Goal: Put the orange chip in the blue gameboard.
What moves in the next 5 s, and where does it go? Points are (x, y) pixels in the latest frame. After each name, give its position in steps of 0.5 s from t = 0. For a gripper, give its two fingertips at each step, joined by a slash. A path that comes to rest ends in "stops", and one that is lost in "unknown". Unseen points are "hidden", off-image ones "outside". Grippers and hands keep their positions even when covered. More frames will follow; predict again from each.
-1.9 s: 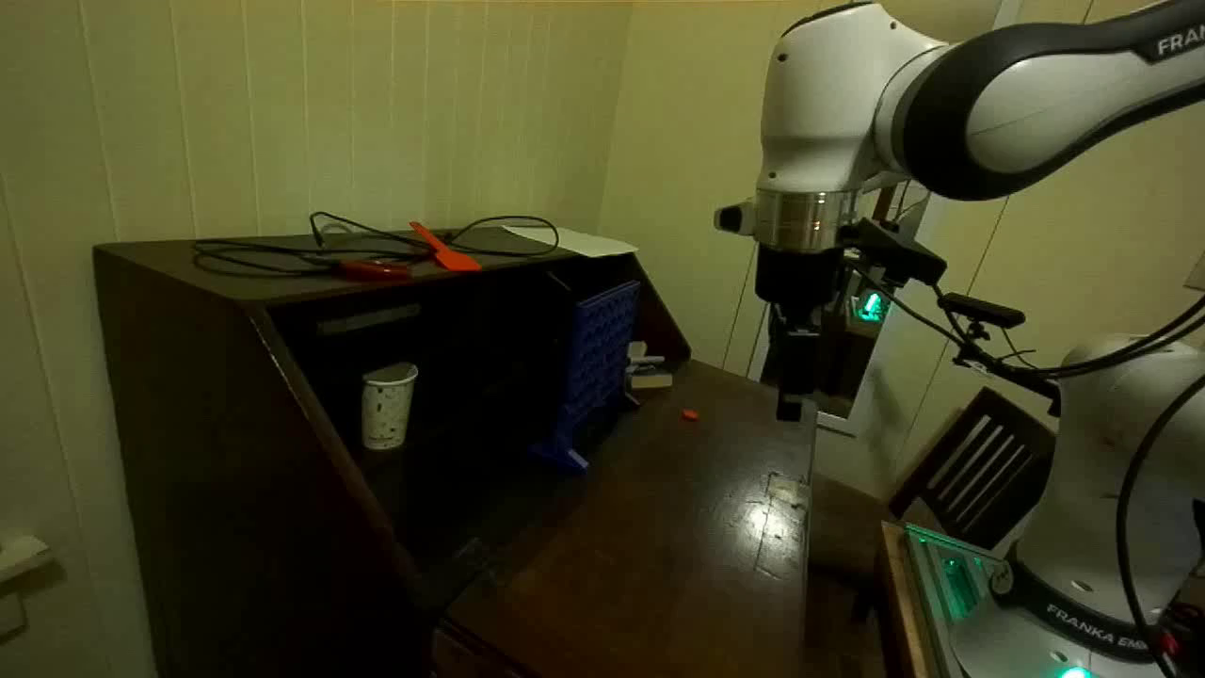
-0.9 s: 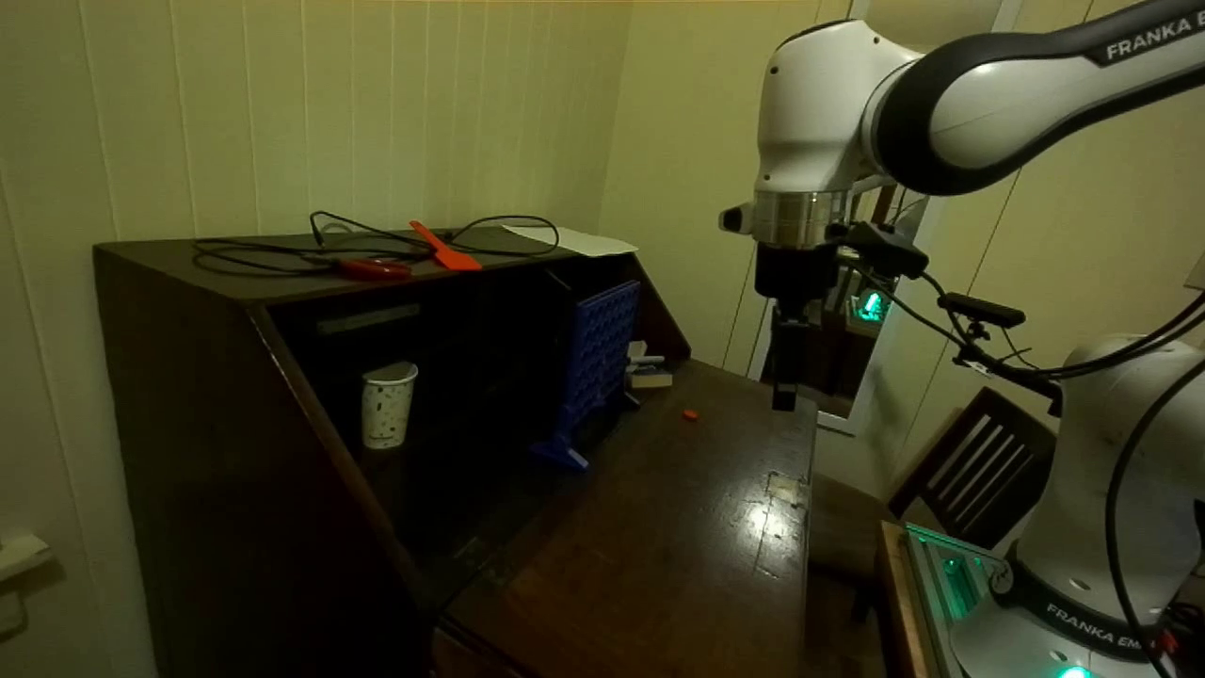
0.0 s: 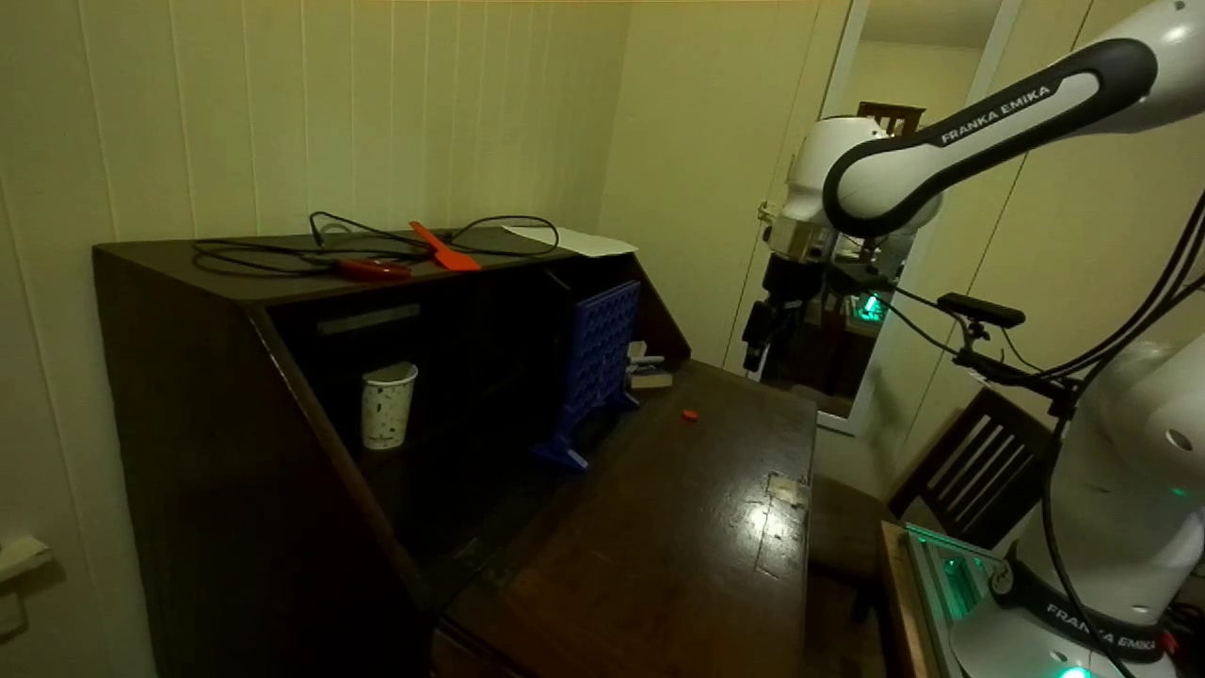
gripper: (776, 357)/(751, 368) (775, 361)/(748, 371) (770, 359)/(741, 368) (756, 362)/(726, 368) (745, 369)/(716, 376) (739, 377)/(709, 383) (735, 381)/(706, 387) (722, 388)/(693, 396) (709, 393)/(681, 403) (706, 399)/(678, 408) (698, 406)/(681, 411)

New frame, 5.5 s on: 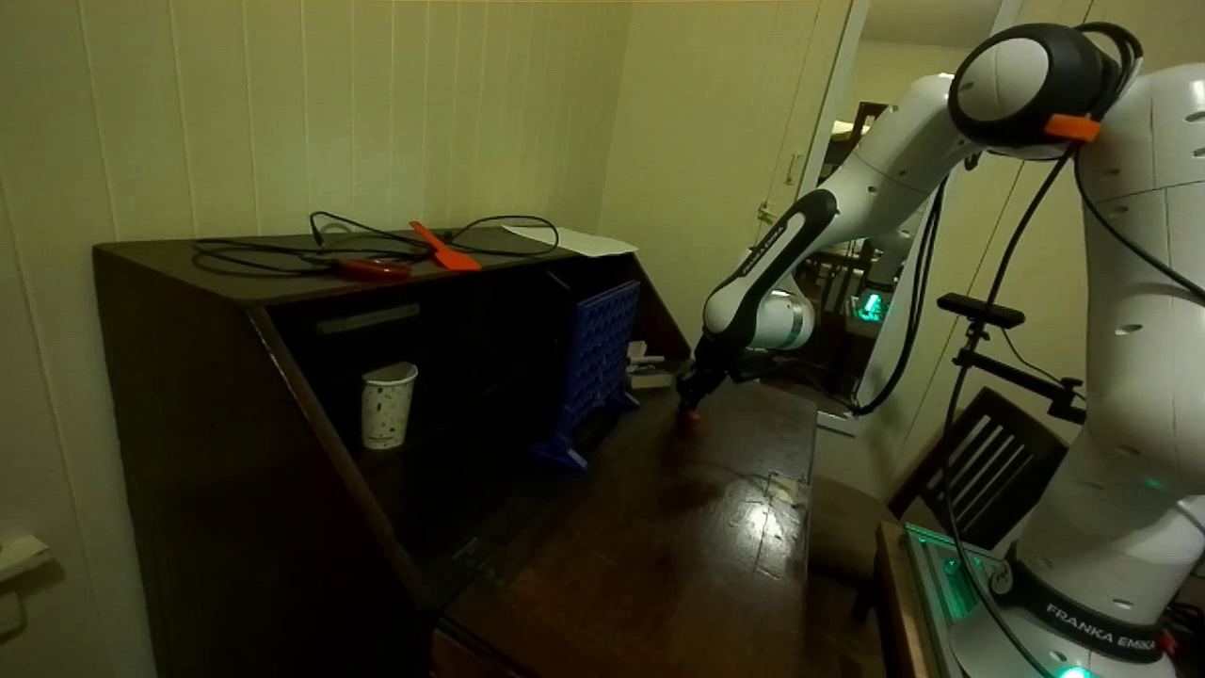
orange chip: (693, 416) (695, 416) (696, 416) (696, 416) (697, 415) (697, 414) (693, 398) (673, 354) (655, 320) (651, 305) (644, 298)
gripper: (690, 407)/(683, 409) (697, 404)/(680, 409) (705, 402)/(680, 411) (706, 406)/(685, 414) (703, 407)/(686, 414) (699, 408)/(689, 412) (696, 396)/(686, 399) (674, 348)/(665, 349) (655, 314)/(648, 313) (649, 300)/(643, 299) (643, 290)/(637, 289)

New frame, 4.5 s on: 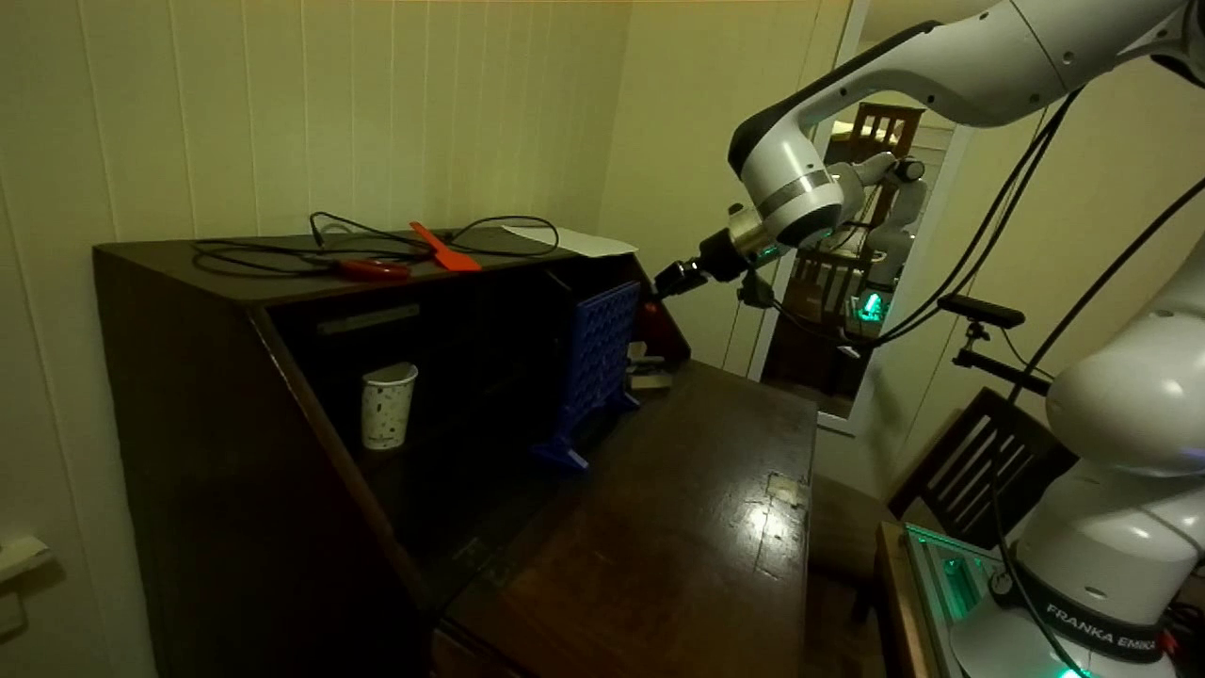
orange chip: (651, 305) (644, 298) (642, 294) (635, 290) (630, 288) (628, 288) (625, 285) (620, 285) (615, 287) stops
gripper: (650, 300)/(643, 300) (643, 291)/(637, 290) (642, 285)/(635, 285) (634, 281)/(627, 282) (628, 278)/(622, 279) (627, 278)/(621, 279) (624, 274)/(618, 275) (620, 273)/(613, 275) (614, 276)/(607, 277) stops

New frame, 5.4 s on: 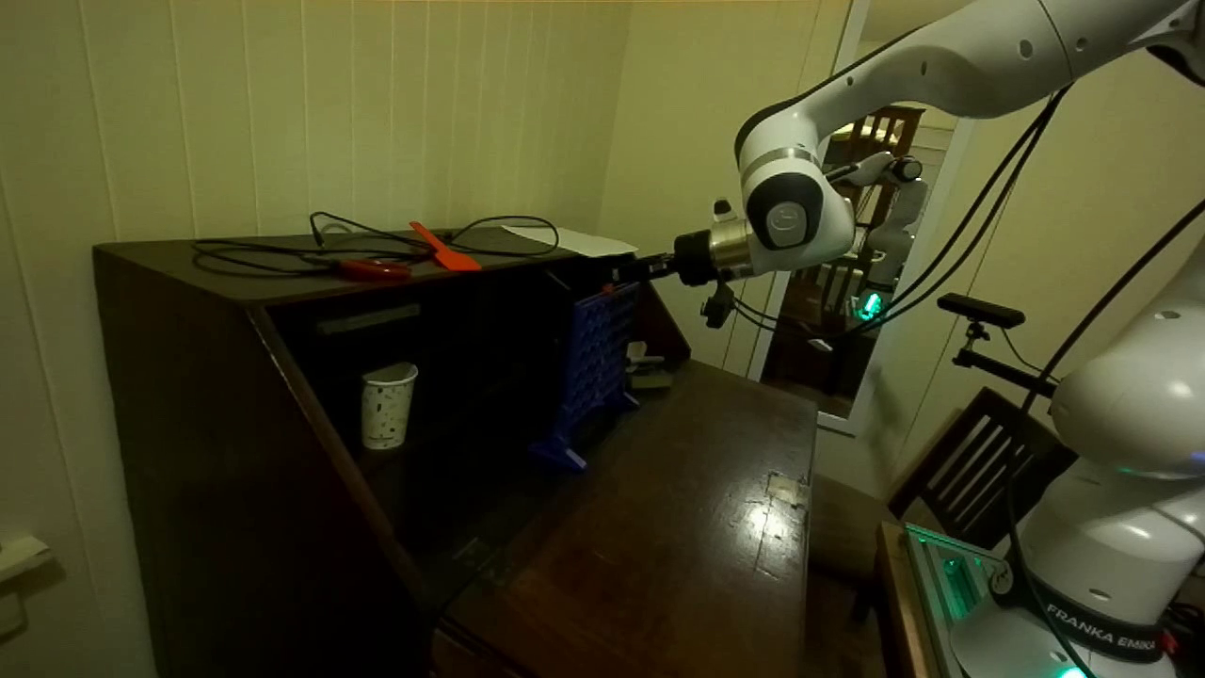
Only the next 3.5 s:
gripper: (608, 279)/(602, 281) (608, 278)/(602, 281) (611, 281)/(605, 283) (619, 284)/(605, 289) (624, 280)/(605, 283) (634, 268)/(616, 262) (650, 271)/(637, 263) (673, 294)/(663, 288)

